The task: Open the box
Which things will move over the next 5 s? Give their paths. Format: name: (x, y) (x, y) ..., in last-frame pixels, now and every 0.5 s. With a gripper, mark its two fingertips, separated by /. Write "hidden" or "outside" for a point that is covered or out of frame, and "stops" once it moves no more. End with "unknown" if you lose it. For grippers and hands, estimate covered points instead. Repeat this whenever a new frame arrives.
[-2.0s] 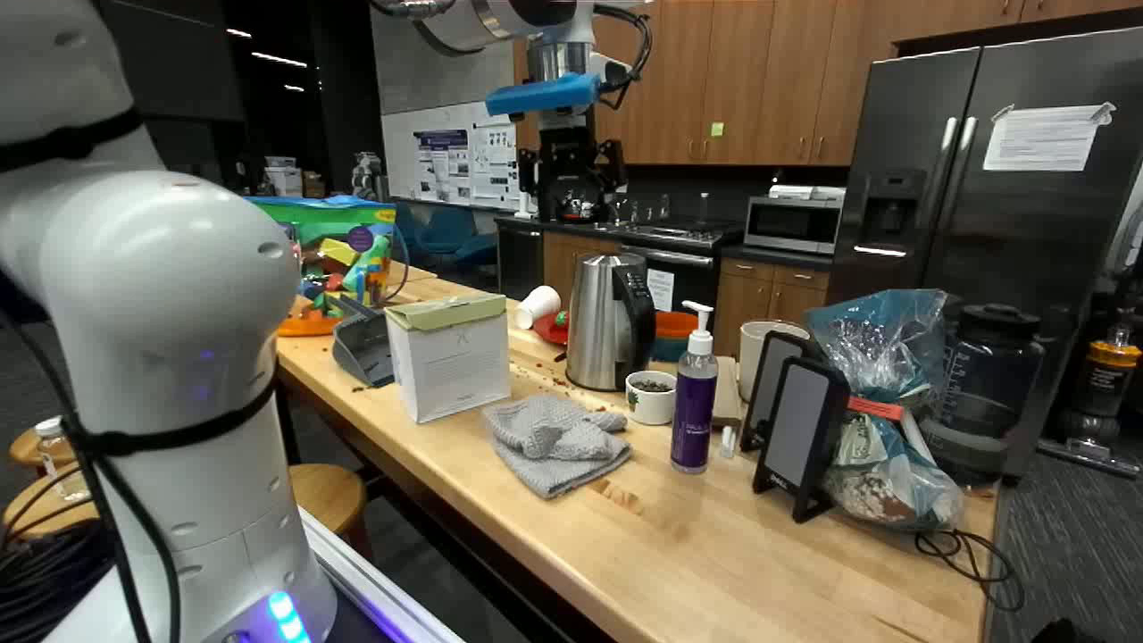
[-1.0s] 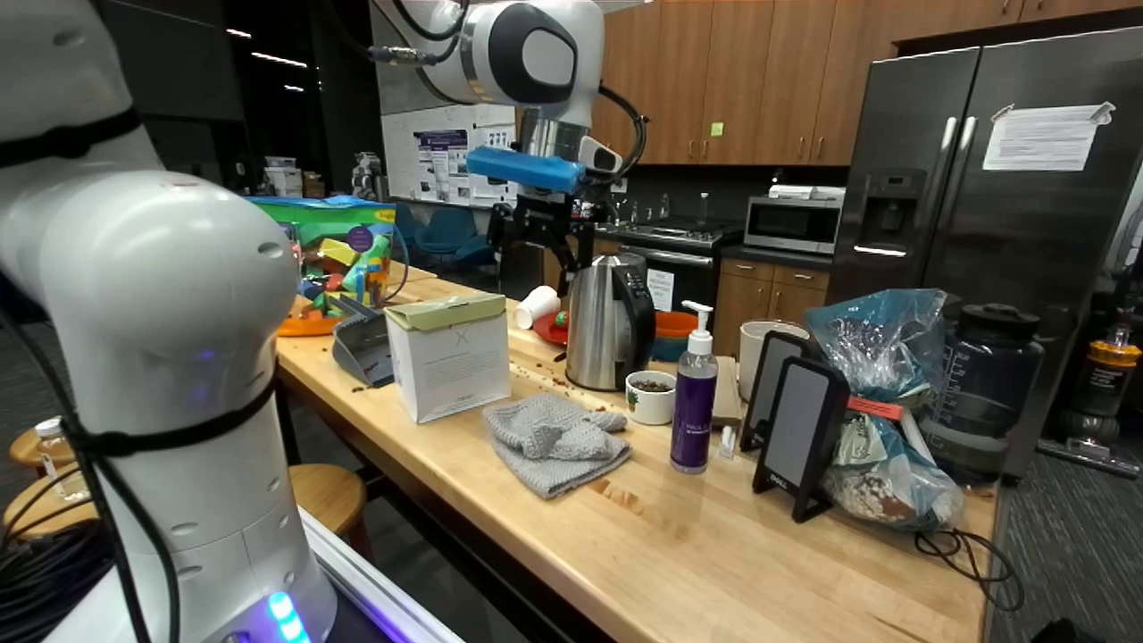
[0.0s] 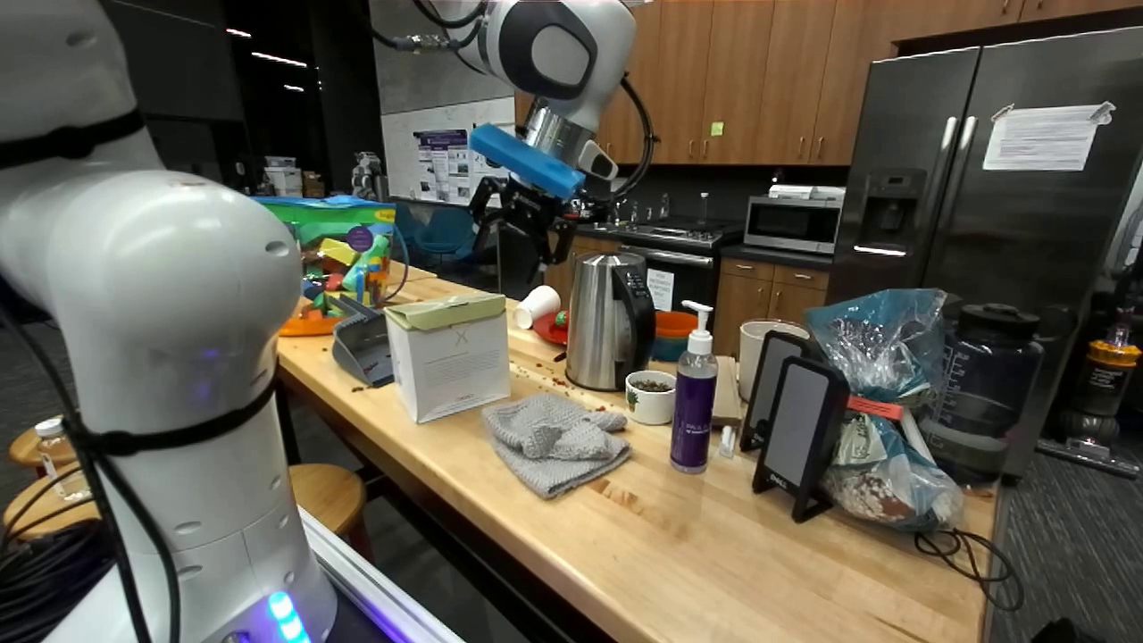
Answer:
gripper: (527, 284)/(478, 255) (527, 284)/(478, 255) (484, 306)/(441, 267) (479, 330)/(439, 287) (476, 336)/(438, 288) (478, 341)/(441, 293) (494, 335)/(458, 290) (498, 336)/(463, 293) (496, 335)/(461, 292) (486, 330)/(448, 289) (475, 328)/(433, 289)

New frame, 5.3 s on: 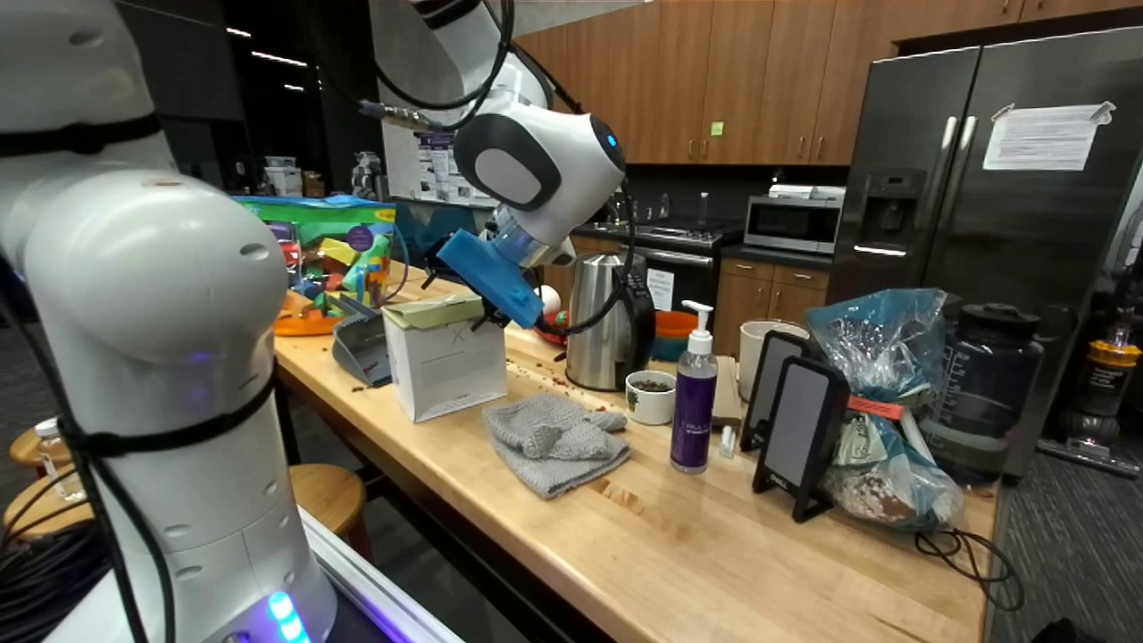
gripper: (471, 327)/(426, 290) (468, 322)/(418, 291) (473, 308)/(422, 281) (474, 301)/(423, 276) (471, 285)/(419, 263) (462, 265)/(409, 247) (451, 251)/(398, 236) (433, 247)/(379, 232) (411, 254)/(358, 240) (392, 261)/(338, 249) (389, 266)/(334, 257)

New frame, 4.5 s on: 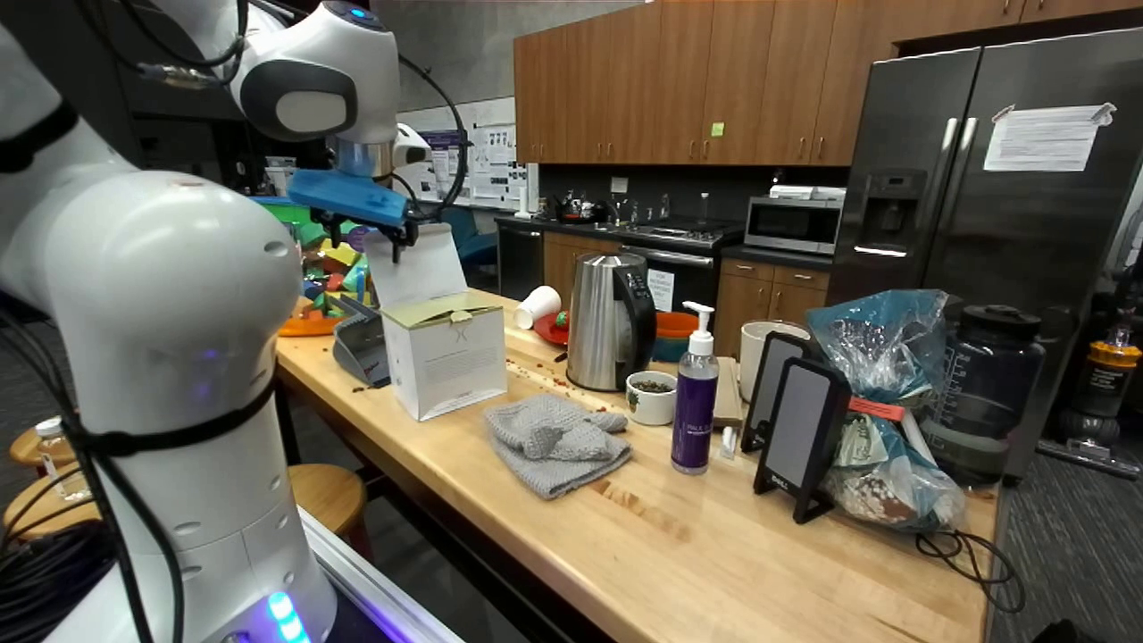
white cardboard box with green lid: (438, 334) (438, 335) (438, 336) (438, 339) (438, 345) (439, 349) (440, 352) (442, 353) stops
gripper: (394, 261)/(339, 248) (388, 266)/(334, 256) (401, 269)/(347, 260) (402, 280)/(349, 269) (399, 296)/(345, 283) (400, 303)/(346, 292) (403, 308)/(350, 302) (404, 315)/(352, 315) (408, 319)/(356, 322) stops

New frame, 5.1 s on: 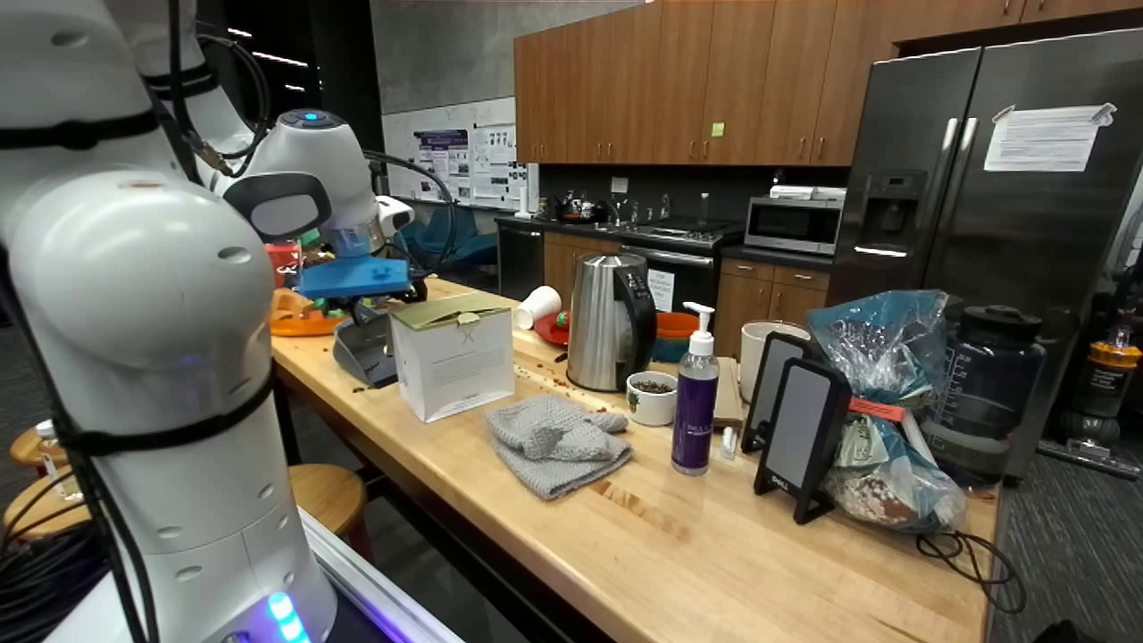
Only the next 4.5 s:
gripper: (413, 319)/(362, 324) (412, 316)/(361, 321) (406, 302)/(355, 308) (410, 279)/(360, 289) (428, 263)/(379, 270) (442, 261)/(390, 262) (443, 261)/(383, 253) (477, 279)/(407, 266) (502, 304)/(434, 286) (507, 311)/(440, 291)

